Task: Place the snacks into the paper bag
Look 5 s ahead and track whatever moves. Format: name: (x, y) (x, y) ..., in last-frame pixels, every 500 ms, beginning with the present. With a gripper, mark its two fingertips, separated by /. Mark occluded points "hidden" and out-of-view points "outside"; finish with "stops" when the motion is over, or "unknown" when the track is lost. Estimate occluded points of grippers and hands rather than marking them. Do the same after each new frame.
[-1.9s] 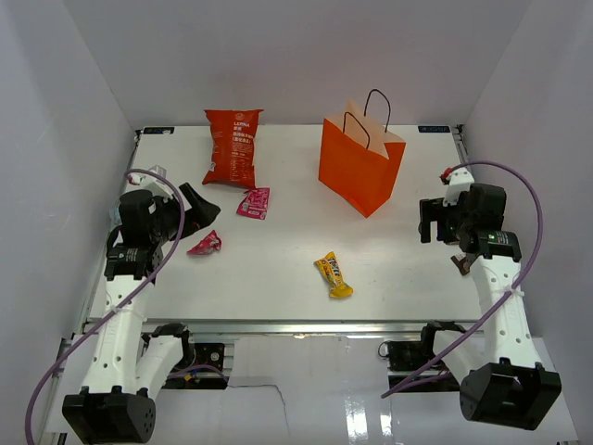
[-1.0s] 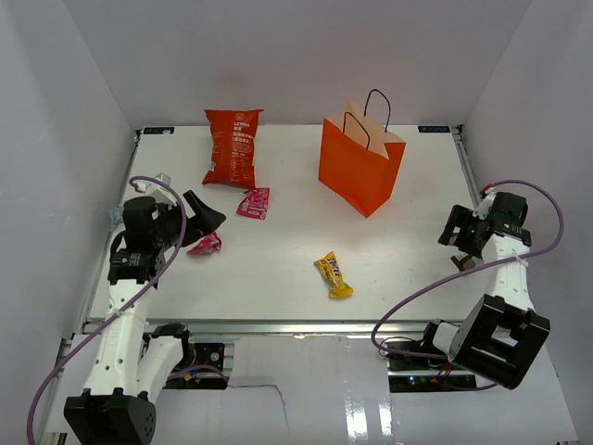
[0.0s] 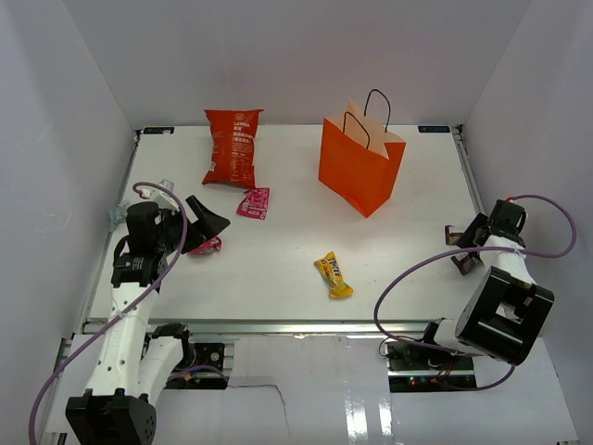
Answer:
large red chip bag: (232, 148) (232, 148) (233, 148) (240, 156) (250, 169) (266, 213) (269, 227) (267, 229) (265, 229) (263, 228) (268, 209)
flat pink snack packet: (254, 203) (254, 203) (254, 203) (251, 213) (247, 228) (229, 261) (226, 265) (226, 266) (226, 266) (225, 266) (224, 271)
robot's left gripper: (206, 233)/(227, 220) (200, 203)/(223, 189) (209, 157)/(230, 150) (221, 150)/(229, 147) (232, 165)/(233, 164) (249, 205)/(250, 206) (250, 221)/(252, 221) (249, 224)/(250, 224) (247, 226)/(249, 226) (244, 226)/(248, 226) (224, 195)/(247, 195)
robot's right gripper: (467, 248)/(488, 262) (455, 239)/(478, 248) (418, 238)/(439, 233) (402, 226)/(419, 213) (377, 222)/(387, 201) (305, 222)/(318, 205) (297, 221)/(320, 218) (300, 230)/(320, 219) (292, 227)/(310, 213) (295, 222)/(296, 221) (296, 203)/(296, 203)

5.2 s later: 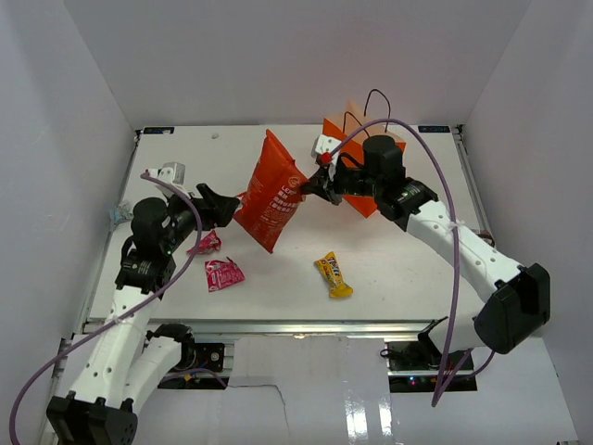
large red chip bag: (272, 192) (297, 119) (350, 46) (373, 71) (377, 86) (381, 96) (385, 109) (381, 135) (372, 156) stops
orange paper bag: (361, 161) (361, 161) (361, 161) (361, 161) (363, 162) (365, 162) (371, 167) (373, 172) stops
robot's left gripper: (215, 200)/(238, 198) (207, 210)/(231, 207) (209, 214)/(232, 210) (209, 218)/(232, 214) (210, 220)/(233, 217) (211, 221)/(234, 218) (212, 222)/(234, 218) (212, 222)/(235, 219) (211, 230)/(234, 221) (201, 255)/(221, 234) (197, 284)/(217, 260)
robot's right gripper: (301, 186)/(301, 186) (330, 80)/(331, 80) (385, 14)/(386, 13) (403, 60)/(404, 60) (413, 73)/(413, 73) (412, 90)/(413, 90) (416, 106)/(416, 106) (405, 126)/(420, 118) (388, 133)/(417, 106) (366, 265)/(378, 241) (330, 275)/(350, 258)

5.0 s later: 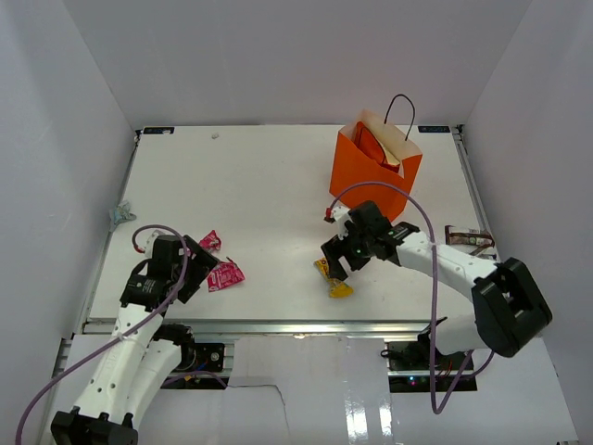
yellow candy packet: (334, 275) (334, 275) (334, 265) (343, 193) (387, 103) (384, 143) (389, 145) stops
crumpled pink snack packet: (206, 244) (206, 244) (206, 244) (206, 244) (206, 244) (206, 244) (206, 244) (211, 237) (234, 211) (282, 215) (293, 225)
robot's left gripper: (197, 284)/(217, 260) (196, 287)/(213, 260) (193, 282)/(206, 255) (189, 266)/(208, 242) (195, 248)/(218, 229) (197, 250)/(219, 229) (197, 261)/(211, 235) (200, 250)/(202, 246) (215, 224)/(215, 224) (273, 216)/(273, 216) (287, 229)/(287, 229)
robot's right gripper: (330, 275)/(349, 258) (325, 277)/(339, 266) (332, 269)/(332, 269) (338, 190)/(338, 189) (385, 93)/(386, 93) (379, 132)/(395, 119) (408, 166)/(427, 148) (400, 202)/(415, 186) (393, 216)/(403, 196) (324, 248)/(331, 232) (295, 230)/(306, 225)

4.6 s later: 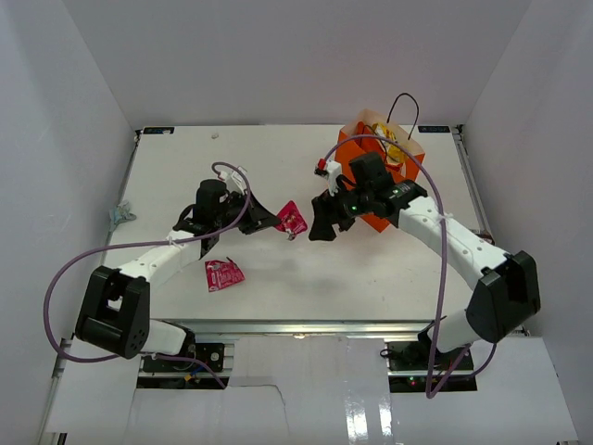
crumpled pink snack packet: (290, 220) (294, 226) (313, 194) (372, 127) (397, 128) (394, 145) stops
flat pink snack packet: (223, 274) (223, 274) (223, 274) (223, 274) (223, 274) (223, 274) (223, 274) (228, 271) (256, 261) (282, 261) (287, 271)
robot's left gripper: (280, 220)/(280, 220) (287, 229)/(287, 229) (269, 217)/(286, 212) (238, 225)/(259, 216) (222, 247)/(243, 228) (215, 267)/(234, 245) (221, 268)/(235, 256) (228, 269)/(231, 267) (254, 251)/(254, 251) (286, 257)/(286, 257) (289, 271)/(289, 271)
robot's right gripper: (309, 237)/(323, 224) (298, 228)/(300, 227) (306, 221)/(307, 220) (402, 84)/(403, 83) (398, 136)/(404, 133) (410, 135)/(437, 118) (398, 201)/(417, 182) (383, 229)/(393, 204) (345, 261)/(347, 239) (325, 268)/(314, 236) (308, 270)/(286, 239)

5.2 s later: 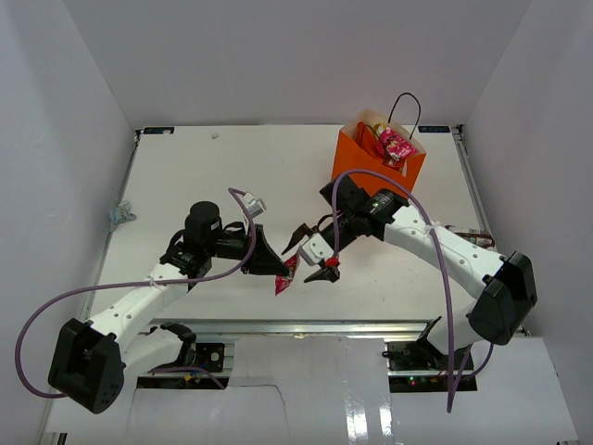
flat pink snack packet: (287, 273) (292, 263) (320, 195) (396, 91) (382, 117) (376, 136) (387, 142) (393, 145) stops
robot's left gripper: (289, 271)/(289, 271) (290, 269)/(290, 273) (274, 223)/(287, 242) (252, 209)/(275, 216) (231, 217)/(258, 212) (198, 211)/(224, 192) (150, 227)/(165, 203) (128, 214)/(144, 197) (118, 220)/(140, 206) (111, 213)/(134, 202) (114, 216)/(135, 203)
robot's right gripper: (302, 280)/(282, 254) (293, 268)/(292, 267) (328, 208)/(328, 208) (404, 93)/(404, 93) (384, 117)/(385, 117) (375, 127)/(393, 120) (406, 156)/(429, 133) (394, 212)/(409, 190) (395, 221)/(410, 201) stops

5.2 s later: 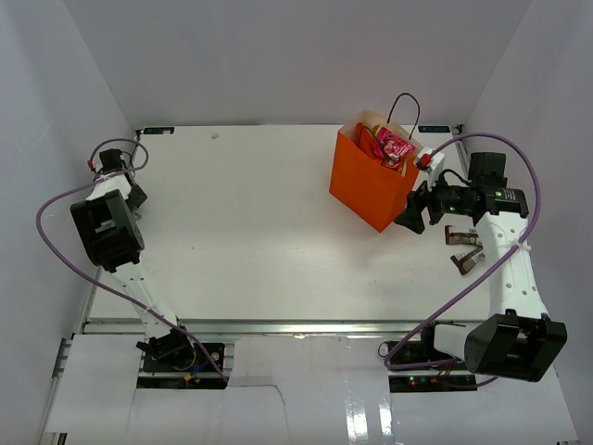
pale blue snack packet: (128, 215) (182, 211) (241, 213) (288, 235) (291, 240) (291, 242) (291, 242) (291, 241) (298, 234) (330, 180) (377, 110)
robot's left gripper: (119, 217)/(137, 206) (164, 215)/(169, 210) (252, 214)/(256, 211) (290, 236)/(292, 235) (293, 245)/(294, 244) (294, 245)/(294, 245) (293, 245)/(295, 244) (292, 242)/(293, 241) (285, 238)/(287, 237) (264, 202)/(270, 205) (242, 208)/(258, 212)
robot's right gripper: (394, 219)/(409, 200) (394, 215)/(410, 195) (367, 235)/(372, 205) (326, 261)/(320, 227) (300, 254)/(292, 221) (292, 250)/(287, 231) (291, 247)/(288, 233) (290, 245)/(288, 232) (298, 238)/(297, 226) (328, 192)/(331, 180) (384, 108)/(394, 98)

